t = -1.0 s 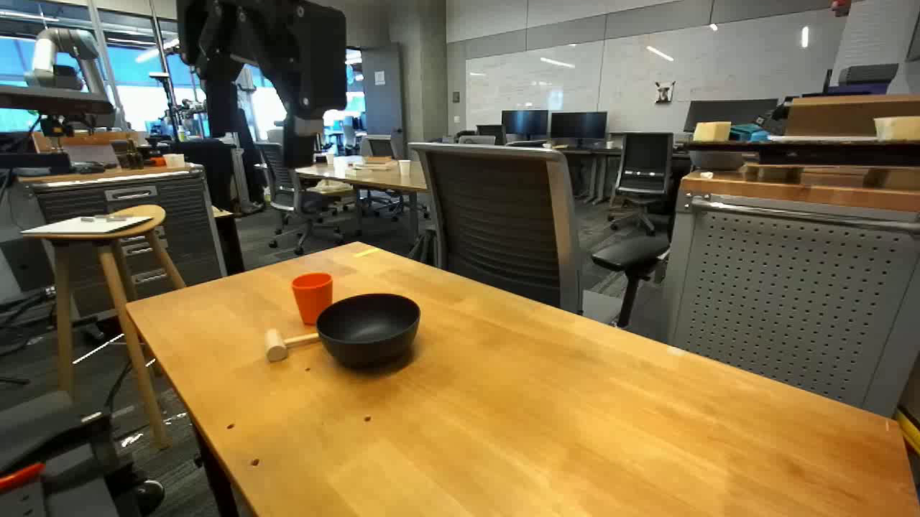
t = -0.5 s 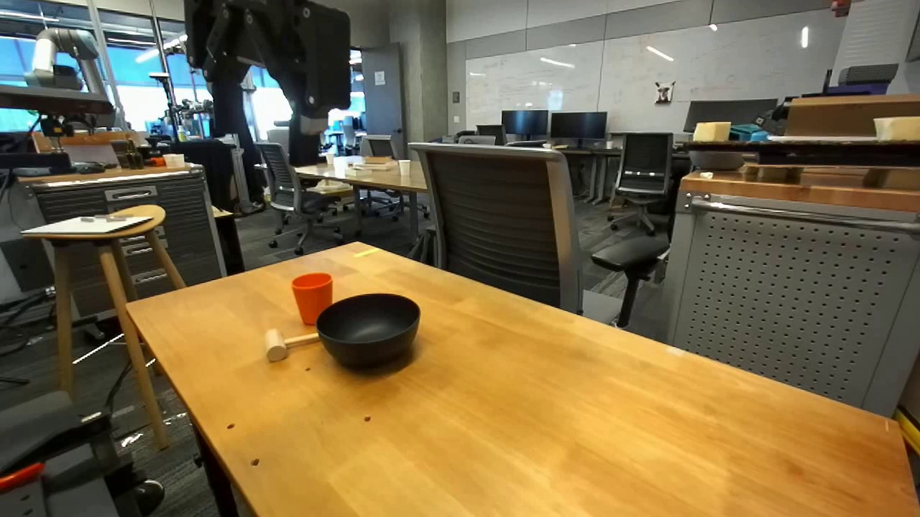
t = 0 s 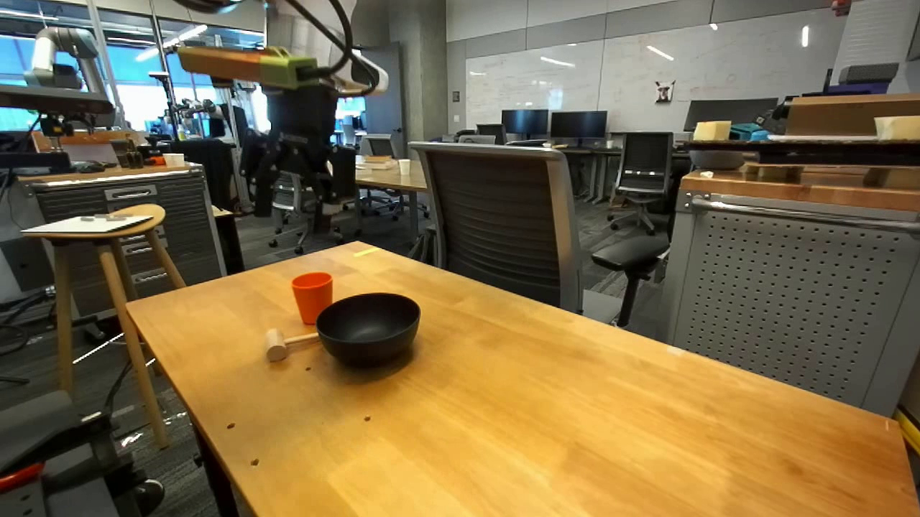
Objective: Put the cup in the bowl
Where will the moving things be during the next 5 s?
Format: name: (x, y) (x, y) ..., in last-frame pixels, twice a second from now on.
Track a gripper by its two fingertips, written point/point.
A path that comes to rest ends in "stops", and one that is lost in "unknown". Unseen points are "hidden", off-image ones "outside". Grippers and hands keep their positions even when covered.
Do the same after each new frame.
orange cup: (312, 299) (312, 299) (312, 299) (312, 299) (321, 288) (330, 277) (371, 257) (375, 284) (367, 323) (375, 325) (375, 325)
gripper: (321, 234)/(266, 219) (325, 264)/(278, 254) (349, 283)/(307, 273) (354, 300)/(318, 289) (333, 305)/(321, 301) (340, 286)/(337, 285) (395, 246)/(392, 245) (377, 289)/(375, 288) (382, 330)/(379, 329) (421, 299)/(394, 292) (422, 199)/(377, 196)

